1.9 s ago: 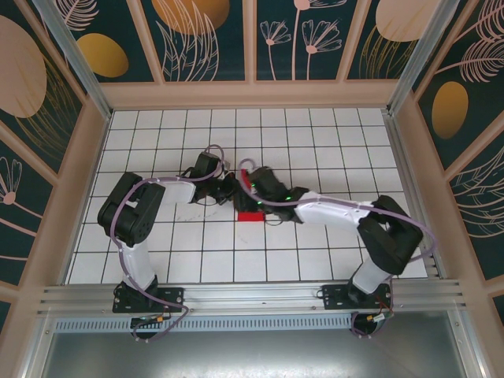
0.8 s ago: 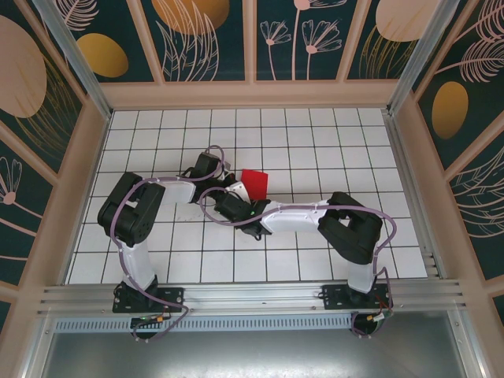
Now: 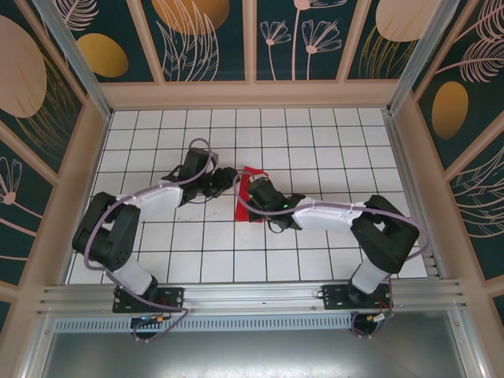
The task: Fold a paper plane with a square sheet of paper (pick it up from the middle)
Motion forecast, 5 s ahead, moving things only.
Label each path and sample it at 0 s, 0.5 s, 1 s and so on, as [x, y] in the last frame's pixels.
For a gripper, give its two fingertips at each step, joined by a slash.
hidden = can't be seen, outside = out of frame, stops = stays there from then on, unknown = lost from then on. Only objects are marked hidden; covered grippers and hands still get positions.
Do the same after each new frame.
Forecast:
robot's left gripper: [230, 186]/[239, 179] [238, 202]/[242, 200] [243, 206]/[246, 205] [240, 211]/[242, 210] [240, 211]/[242, 210] [239, 211]/[242, 210] [239, 211]/[242, 210] [239, 211]/[242, 210] [239, 211]/[242, 210] [239, 211]/[242, 210] [242, 190]/[246, 188]

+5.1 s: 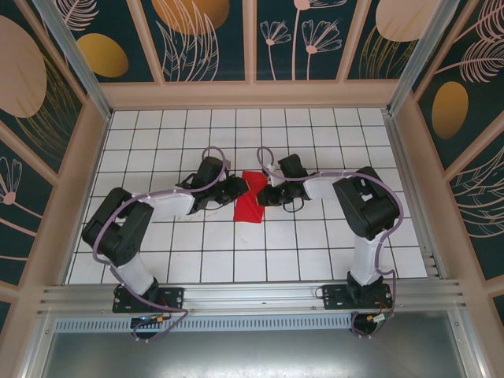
robot's right gripper: [257, 202]/[258, 202] [257, 202]/[258, 202] [254, 202]/[258, 202] [254, 200]/[260, 201] [258, 203]/[261, 204] [262, 196]/[268, 197] [249, 204]/[251, 205] [249, 206]/[250, 207] [252, 213]/[254, 213] [250, 209]/[252, 210] [253, 216]/[255, 216]

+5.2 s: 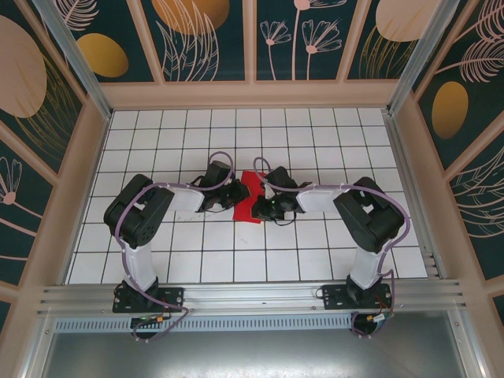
robot's left gripper: [247, 196]/[249, 195] [247, 196]/[248, 195] [247, 196]/[249, 195] [247, 196]/[250, 194] [251, 193]/[252, 193] [251, 200]/[252, 199] [249, 199]/[250, 198] [236, 188]/[237, 187] [242, 181]/[244, 180] [245, 199]/[247, 198] [245, 199]/[247, 198]
robot's right gripper: [253, 216]/[255, 217] [258, 222]/[260, 223] [251, 207]/[252, 208] [255, 217]/[255, 217] [255, 216]/[255, 217] [255, 217]/[255, 217] [255, 217]/[255, 217] [254, 216]/[255, 216] [254, 216]/[255, 216] [254, 216]/[254, 216] [248, 207]/[249, 207]

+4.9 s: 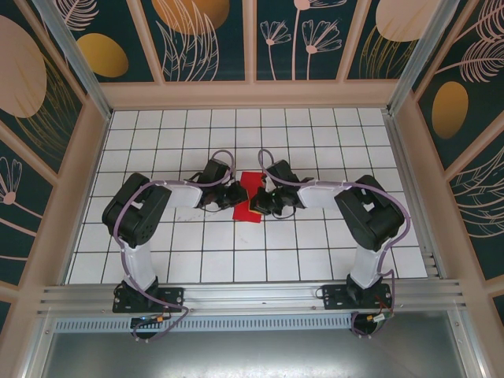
red paper: [250, 197] [250, 197] [250, 196] [249, 195] [248, 194] [247, 194] [247, 195] [247, 195] [247, 195] [276, 185] [278, 190]
robot's left gripper: [245, 199]/[246, 198] [245, 199]/[246, 198] [245, 199]/[246, 198] [245, 198]/[247, 197] [242, 198]/[245, 196] [239, 190]/[244, 188] [239, 195]/[243, 193] [239, 195]/[242, 193] [238, 194]/[242, 193] [214, 175]/[222, 170] [185, 186]/[194, 179]
robot's right gripper: [251, 209]/[251, 209] [250, 210]/[250, 210] [258, 220]/[259, 221] [264, 211]/[269, 214] [260, 201]/[266, 205] [258, 199]/[263, 203] [256, 199]/[262, 203] [253, 197]/[259, 201] [252, 197]/[254, 199] [274, 176]/[275, 176] [277, 203]/[279, 202]

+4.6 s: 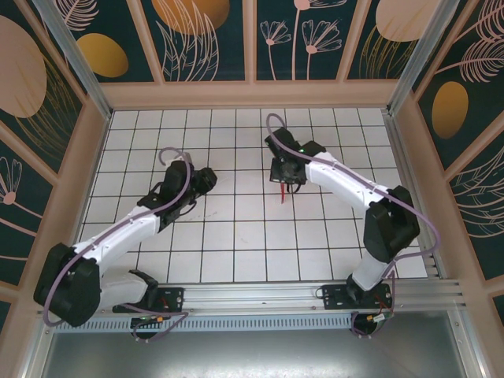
red paper: [283, 183] [277, 192] [272, 201] [268, 205] [266, 204] stops
robot's left gripper: [203, 179]/[212, 174] [184, 186]/[193, 178] [192, 188]/[201, 182] [227, 183]/[235, 178] [248, 182]/[254, 179] [253, 191]/[258, 188] [253, 192]/[257, 190] [253, 192]/[257, 190] [253, 192]/[257, 191] [243, 184]/[254, 185] [260, 214]/[272, 224]
robot's right gripper: [284, 176]/[284, 176] [269, 208]/[272, 206] [259, 196]/[266, 197] [262, 213]/[264, 214] [255, 212]/[259, 214] [271, 207]/[279, 212] [274, 209]/[283, 215] [272, 209]/[278, 214] [270, 203]/[272, 205] [271, 207]/[272, 207] [270, 202]/[270, 203]

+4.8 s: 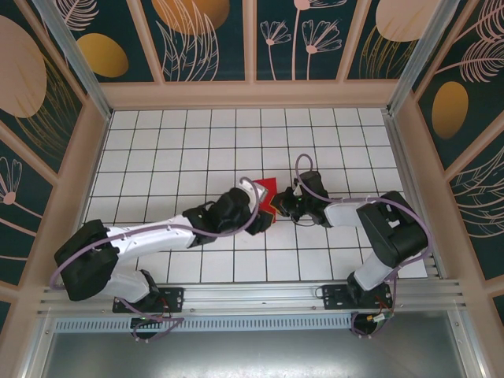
robot's left gripper: [258, 207]/[270, 214] [263, 217]/[276, 228] [268, 218]/[270, 219] [268, 218]/[269, 218] [267, 211]/[267, 211] [265, 213]/[266, 213] [265, 214]/[265, 215] [257, 210]/[258, 210] [254, 208]/[255, 208] [252, 207]/[253, 207] [250, 208]/[251, 208]
robot's right gripper: [270, 203]/[271, 204] [269, 201]/[270, 202] [270, 203]/[271, 204] [268, 201]/[274, 207] [281, 191]/[286, 195] [272, 186]/[274, 187] [266, 189]/[268, 190] stops

